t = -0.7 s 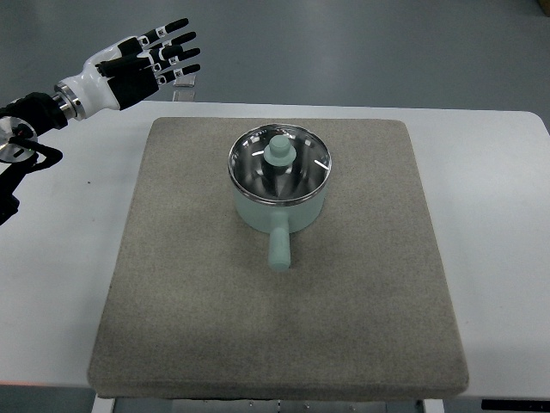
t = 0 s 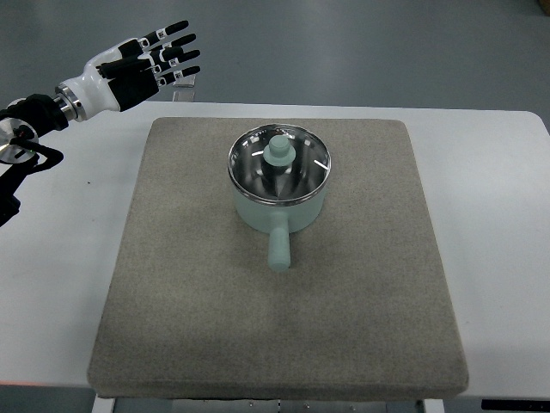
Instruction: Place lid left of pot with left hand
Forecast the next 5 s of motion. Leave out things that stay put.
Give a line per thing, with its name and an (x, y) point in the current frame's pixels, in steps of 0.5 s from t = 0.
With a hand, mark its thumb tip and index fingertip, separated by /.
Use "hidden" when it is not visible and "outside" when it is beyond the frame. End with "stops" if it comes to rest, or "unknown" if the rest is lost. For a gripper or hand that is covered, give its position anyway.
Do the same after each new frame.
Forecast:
black and white robot hand: (183, 52)/(188, 23) (183, 52)/(186, 22) (185, 56)/(186, 23) (196, 77)/(198, 30) (215, 110)/(231, 52) (214, 141)/(250, 81) (224, 137)/(273, 78) (243, 151)/(301, 102) (251, 162)/(308, 122) (261, 165)/(310, 134) (265, 160)/(300, 140)

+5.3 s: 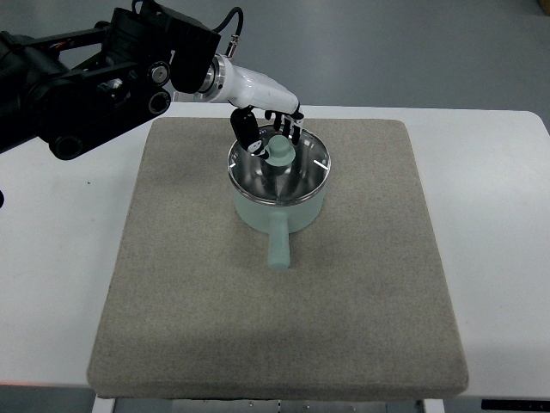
glass lid with mint green knob: (279, 163) (279, 162) (276, 149) (250, 135) (194, 143) (159, 160) (162, 186) (172, 190) stops
black and white robot hand: (267, 157)/(295, 144) (271, 155)/(293, 146) (268, 141)/(287, 132) (241, 127)/(261, 117) (185, 135)/(203, 125) (151, 153)/(168, 142) (155, 180)/(171, 169) (162, 182)/(180, 168) (172, 177)/(197, 129) (183, 158)/(196, 92) (178, 105)/(171, 58)

